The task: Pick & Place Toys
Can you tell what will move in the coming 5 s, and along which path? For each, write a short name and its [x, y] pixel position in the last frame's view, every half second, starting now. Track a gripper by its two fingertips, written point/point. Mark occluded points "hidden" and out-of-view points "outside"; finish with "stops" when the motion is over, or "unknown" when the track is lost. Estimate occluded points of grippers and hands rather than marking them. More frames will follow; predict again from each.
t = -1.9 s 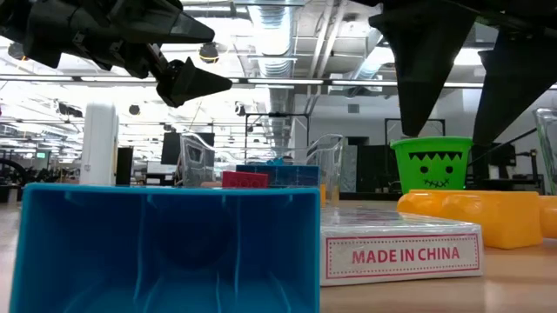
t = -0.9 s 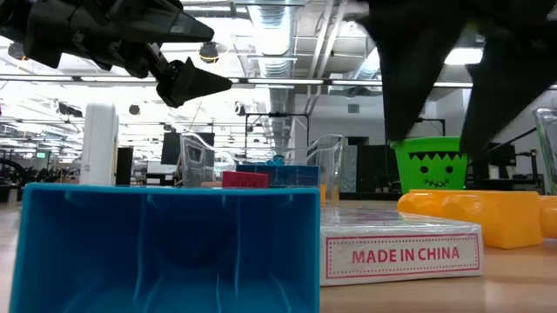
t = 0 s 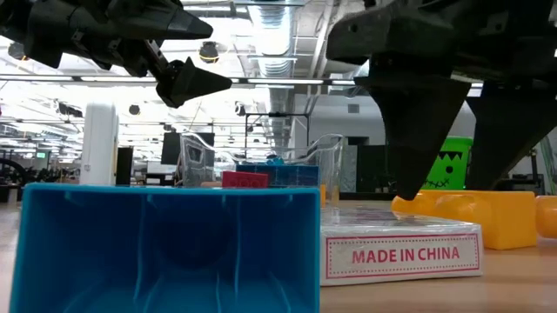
yellow toy block: [467, 218] [470, 218] [470, 218] [463, 211] [420, 157] [350, 103] [312, 93] [310, 116] [315, 142] [313, 157] [312, 175]
robot's right gripper: [407, 189]/[474, 188] [416, 240]/[486, 237] [419, 239]/[487, 237] [425, 238]/[481, 236] [379, 165]/[427, 173] [314, 98]/[349, 108] [286, 88]/[313, 94] [290, 124]/[315, 126] [293, 144]/[318, 147] [291, 143]/[320, 145] [290, 141]/[321, 143]

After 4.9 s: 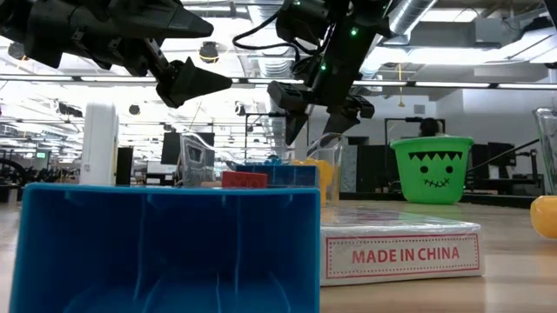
robot's right gripper: [290, 142]/[321, 144] [288, 90]/[319, 99] [292, 43]/[328, 70] [323, 37]/[360, 85] [450, 100]/[475, 132] [555, 160]/[531, 167] outside/[533, 175] outside/[535, 175] outside/[541, 175] outside/[554, 193] outside/[555, 202]

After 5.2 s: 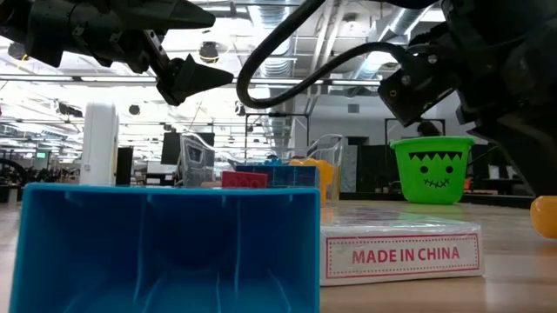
robot's right gripper: outside outside outside outside outside outside/[554, 209] outside outside outside outside outside

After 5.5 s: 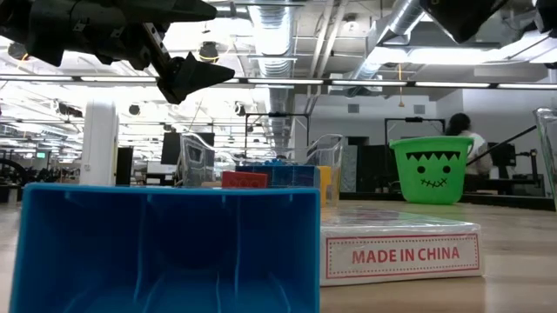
yellow toy block: hidden hidden hidden hidden hidden hidden [473, 97] [319, 101] [268, 82] [245, 84] [239, 95]
robot's left gripper: [233, 73]/[216, 15] [233, 73]/[216, 15] [233, 73]/[216, 15] [233, 73]/[216, 15] [233, 73]/[216, 15] [233, 73]/[216, 15] [233, 73]/[216, 15] [229, 84]/[209, 28] [225, 95]/[205, 43] [224, 95]/[204, 44] [216, 104]/[190, 51]
robot's right gripper: outside outside outside outside outside outside [408, 68]/[408, 68] [307, 90]/[307, 90] [255, 68]/[255, 68] [227, 60]/[227, 60] [226, 75]/[226, 75]

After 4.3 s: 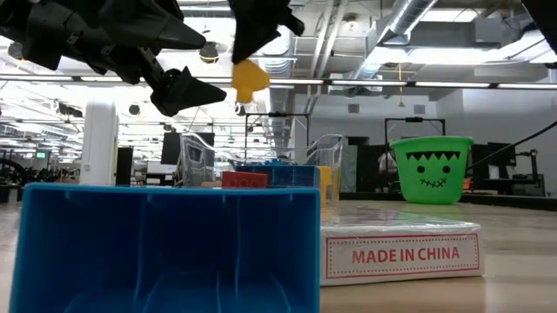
yellow toy block: [250, 80] [238, 90] [242, 100] [237, 118] [215, 177] stops
robot's left gripper: [224, 95]/[204, 44] [219, 98]/[194, 44] [215, 105]/[190, 51] [215, 105]/[191, 51] [215, 106]/[191, 52] [208, 118]/[184, 67] [204, 115]/[178, 59] [204, 115]/[180, 57] [208, 120]/[190, 68] [216, 122]/[206, 78] [209, 113]/[178, 67]
robot's right gripper: [238, 61]/[238, 61] [228, 71]/[228, 71] [235, 83]/[235, 83] [235, 85]/[235, 85] [220, 57]/[229, 68] outside outside outside [390, 11]/[385, 39] [398, 37]/[390, 71] outside/[388, 20]

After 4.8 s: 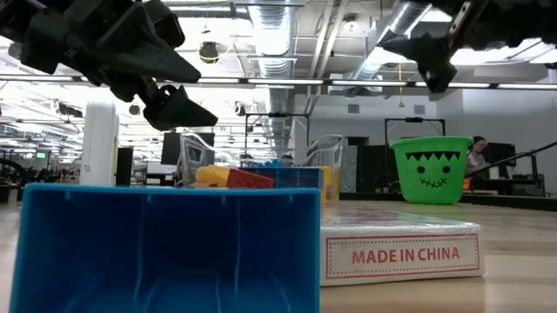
blue toy block: [168, 259] [168, 259] [168, 259] [168, 259] [184, 254] [207, 237] [170, 214] [159, 209] stops
robot's left gripper: [215, 120]/[199, 78] [197, 96]/[154, 46] [205, 17]/outside [270, 123]/[106, 74] [300, 167]/[161, 161] [263, 212]/[179, 249] [218, 162]/[166, 185] [191, 124]/[133, 106] [203, 148]/[157, 146] [200, 194]/[161, 213] [198, 207]/[171, 224]
robot's right gripper: [400, 0]/[384, 46] outside/[395, 13] outside outside outside outside outside outside outside stops

